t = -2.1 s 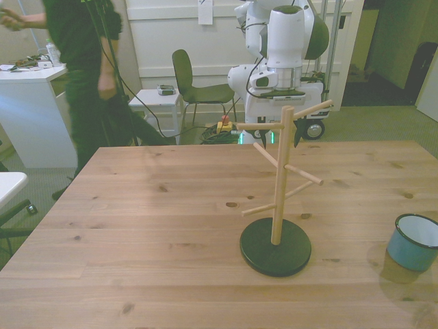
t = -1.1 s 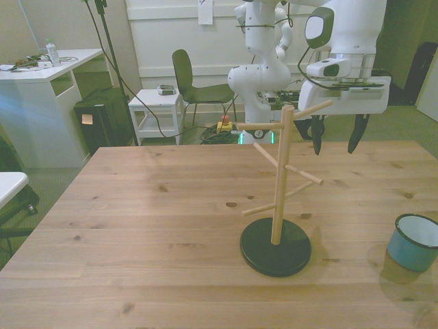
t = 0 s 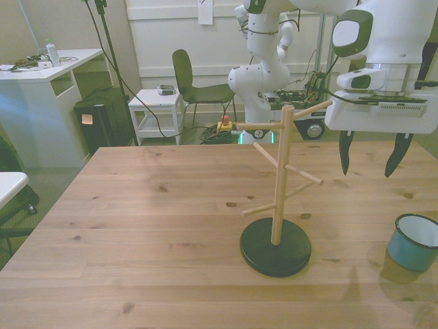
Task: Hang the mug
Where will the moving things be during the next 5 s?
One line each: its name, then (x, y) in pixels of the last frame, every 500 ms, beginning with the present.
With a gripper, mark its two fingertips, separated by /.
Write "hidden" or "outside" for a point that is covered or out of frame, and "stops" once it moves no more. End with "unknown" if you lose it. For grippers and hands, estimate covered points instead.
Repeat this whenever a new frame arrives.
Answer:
blue enamel mug: (414, 243) (414, 243) (414, 243) (414, 243) (414, 243) (414, 243) (414, 243) (414, 243) (415, 242) (414, 240) (416, 219)
gripper: (345, 174)/(385, 176) (347, 181)/(389, 187) (344, 187)/(386, 195) (353, 202)/(396, 212) (365, 213)/(409, 223) (373, 223)/(418, 234) (377, 227)/(423, 238) (384, 228)/(421, 237) (390, 232)/(405, 236) (394, 236)/(394, 236) (395, 216)/(395, 216)

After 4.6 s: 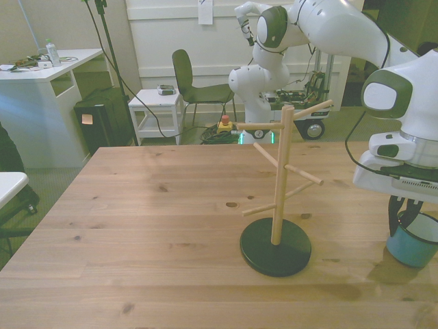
blue enamel mug: (414, 239) (416, 214) (411, 185) (404, 154) (398, 132) (393, 124) (386, 115) (377, 108) (363, 107) (346, 110) (330, 113)
gripper: (394, 235)/(394, 235) (396, 211)/(396, 211) (397, 182)/(397, 182) (385, 147)/(385, 147) (377, 133)/(377, 133) (364, 123)/(364, 123) (365, 116)/(365, 116) (354, 107)/(354, 107) (333, 100)/(333, 100) (321, 106)/(321, 106) (302, 114)/(302, 114)

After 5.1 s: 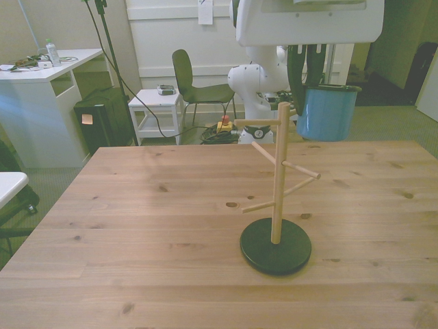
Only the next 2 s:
blue enamel mug: (326, 113) (320, 125) (314, 136) (312, 140) (311, 140)
gripper: (299, 114)/(299, 114) (294, 117)/(294, 117) (279, 118)/(296, 117) (282, 91)/(322, 89) (345, 53)/(392, 47)

